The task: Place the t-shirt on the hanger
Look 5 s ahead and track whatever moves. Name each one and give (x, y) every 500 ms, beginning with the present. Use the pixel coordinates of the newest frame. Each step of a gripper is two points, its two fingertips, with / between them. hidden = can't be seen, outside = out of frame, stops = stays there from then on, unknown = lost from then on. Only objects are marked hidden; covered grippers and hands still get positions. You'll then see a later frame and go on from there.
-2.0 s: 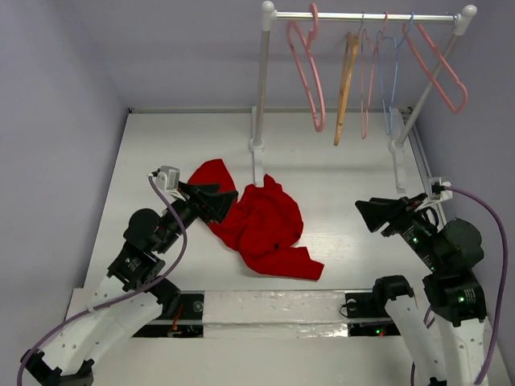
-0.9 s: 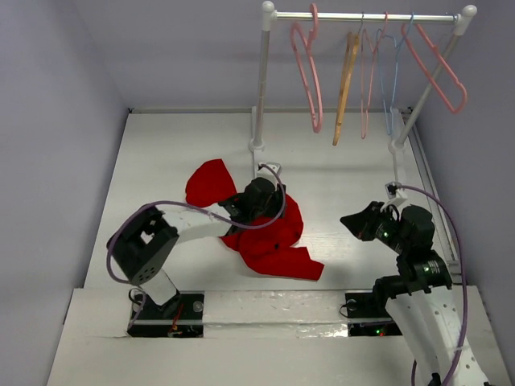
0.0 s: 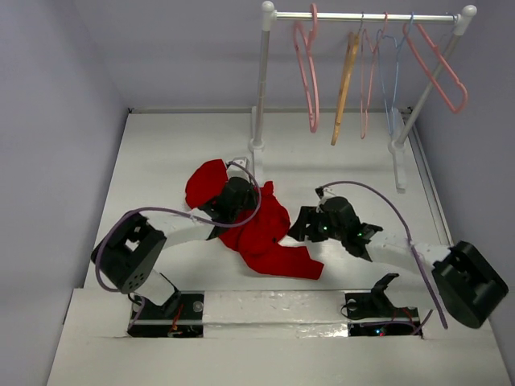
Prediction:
robot's left gripper: (256, 192)/(256, 192) (242, 180)/(242, 180) (213, 172)/(213, 172) (215, 188)/(215, 188) (233, 192)/(245, 191) (253, 200)/(266, 202) (256, 193)/(265, 195) (259, 188)/(259, 188) (264, 193)/(265, 193) (271, 198)/(271, 198) (272, 197)/(272, 197)
robot's right gripper: (286, 233)/(300, 233) (270, 215)/(274, 214) (260, 190)/(260, 190) (268, 183)/(268, 183) (280, 185)/(280, 185) (285, 181)/(285, 181) (287, 180)/(287, 180) (289, 178)/(289, 178) (293, 179)/(293, 179) (293, 181)/(300, 179) (318, 143)/(318, 143)

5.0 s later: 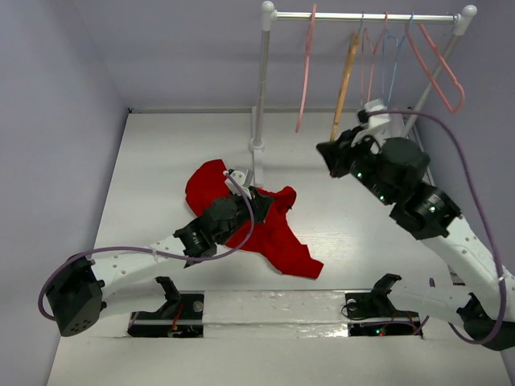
blue wire hanger: (391, 71) (391, 71) (391, 71) (391, 70) (390, 68) (394, 67) (383, 101) (351, 168) (323, 213) (306, 224) (295, 224)
robot's left gripper: (272, 197)/(272, 197) (273, 200)/(273, 200) (271, 201)/(272, 201) (272, 202)/(272, 202) (272, 202)/(272, 202) (272, 202)/(272, 202) (272, 202)/(272, 202) (271, 197)/(272, 197) (260, 180)/(260, 180) (257, 172)/(258, 172) (256, 170)/(257, 170)
robot's right gripper: (318, 143)/(318, 143) (404, 30)/(425, 33) (391, 61)/(408, 64) (387, 72)/(397, 73) (391, 74)/(391, 74) (396, 70)/(396, 70) (389, 105)/(389, 105) (357, 176)/(357, 176) (319, 227)/(319, 227) (314, 230)/(314, 230) (307, 226)/(307, 226)

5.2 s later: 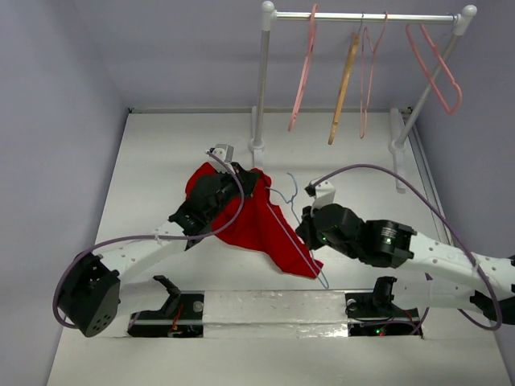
red t-shirt: (247, 215) (245, 216) (244, 213) (242, 206) (235, 189) (234, 175) (243, 175) (244, 175) (244, 175) (245, 177) (247, 179)
blue wire hanger: (291, 225) (275, 216) (272, 215) (267, 205) (256, 179) (261, 163) (272, 160) (275, 162) (273, 163) (270, 160) (268, 155)
robot's left gripper: (258, 172)/(258, 172) (250, 175)/(251, 175) (244, 163)/(244, 163) (256, 168)/(256, 168) (256, 171)/(256, 172) (242, 160)/(257, 168) (231, 123)/(252, 120) (242, 117)/(259, 113) (261, 117)/(261, 117) (274, 135)/(274, 135) (276, 134)/(291, 139)
robot's right gripper: (296, 229)/(296, 229) (282, 216)/(282, 216) (285, 228)/(285, 228) (271, 221)/(271, 221) (261, 195)/(261, 195) (276, 176)/(276, 176) (282, 177)/(282, 177) (285, 180)/(285, 180) (281, 183)/(281, 183) (274, 180)/(274, 180) (268, 176)/(268, 176)

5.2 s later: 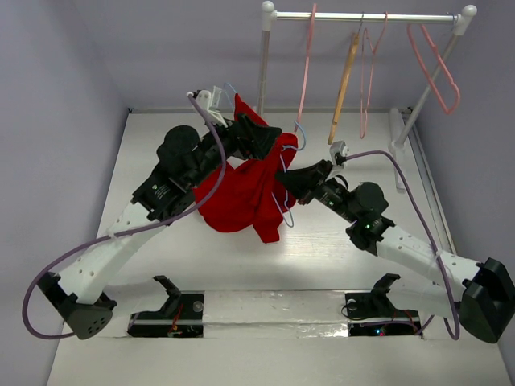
red t-shirt: (248, 180) (248, 181) (248, 184) (246, 189) (242, 188) (239, 187) (237, 185) (234, 180) (231, 177) (237, 194) (242, 203)
blue wire hanger: (268, 153) (269, 153) (264, 158) (254, 163) (245, 159) (240, 159) (238, 157) (231, 148) (225, 143) (227, 159) (231, 168)
robot's left gripper: (256, 124)/(279, 129) (248, 126)/(269, 124) (264, 141)/(277, 139) (264, 143)/(265, 143) (250, 145)/(251, 144) (245, 145)/(246, 144) (246, 147)/(246, 146) (235, 132)/(236, 132) (231, 124)/(232, 124) (238, 150)/(238, 150) (236, 152)/(236, 152)
robot's right gripper: (275, 172)/(275, 172) (278, 172)/(278, 172) (267, 178)/(267, 178) (260, 183)/(260, 183) (269, 200)/(279, 190) (276, 219)/(287, 207) (272, 212)/(275, 208) (271, 222)/(271, 222) (270, 232)/(270, 232) (253, 232)/(255, 230) (260, 228)/(269, 220)

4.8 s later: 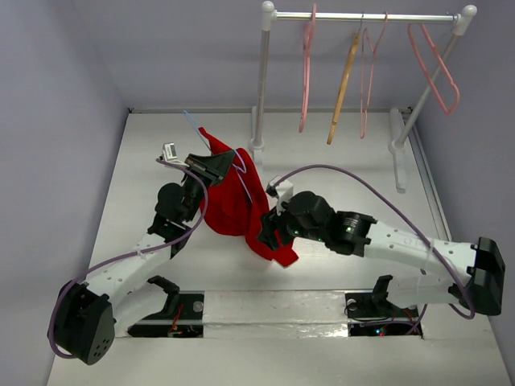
red t-shirt: (241, 203) (243, 204) (243, 204) (244, 206) (243, 205) (247, 207) (250, 209) (250, 211) (252, 211) (256, 209) (269, 213)
blue wire hanger: (228, 167) (232, 168) (233, 168) (235, 170) (232, 170) (242, 176) (253, 182) (254, 185) (259, 188) (269, 193) (285, 190)
robot's left gripper: (233, 151)/(233, 150) (237, 152)/(237, 152) (238, 152)/(238, 152) (241, 154)/(241, 154) (238, 156)/(238, 156) (236, 160)/(240, 156) (224, 159)/(235, 153) (231, 156)/(235, 154) (230, 154)/(230, 154) (196, 138)/(196, 137) (184, 133)/(184, 132)
robot's right gripper: (257, 236)/(269, 224) (260, 230)/(271, 222) (261, 234)/(269, 227) (259, 219)/(262, 217) (250, 203)/(253, 201) (248, 200)/(248, 200) (269, 208)/(269, 207) (270, 213)/(270, 213) (273, 214)/(274, 214) (285, 220)/(285, 220) (313, 206)/(313, 206)

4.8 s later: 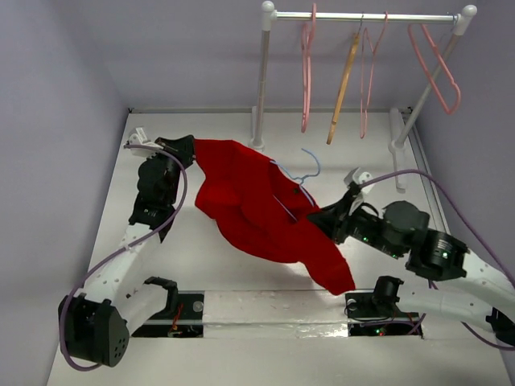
red t-shirt: (267, 211) (272, 217) (276, 222) (273, 223) (268, 222) (261, 217) (259, 214) (261, 213) (264, 212) (280, 219) (295, 216)
blue wire hanger: (288, 191) (280, 189) (273, 187) (271, 188) (267, 187) (262, 184) (260, 183) (266, 184) (276, 185) (305, 193) (348, 186)
robot's left gripper: (189, 136)/(189, 135) (185, 138)/(195, 133) (254, 173)/(262, 173) (261, 169)/(268, 166) (266, 167)/(270, 164) (269, 163)/(269, 162) (264, 162)/(264, 162) (266, 164)/(266, 164) (266, 166)/(268, 163) (250, 162)/(259, 163) (226, 172)/(238, 179)
robot's right gripper: (307, 213)/(307, 213) (302, 208)/(302, 208) (290, 205)/(290, 204) (292, 206)/(292, 206) (283, 208)/(283, 208) (279, 210)/(279, 210) (280, 229)/(300, 213) (273, 225)/(289, 211) (287, 221)/(287, 221) (326, 235)/(326, 235) (350, 216)/(350, 216)

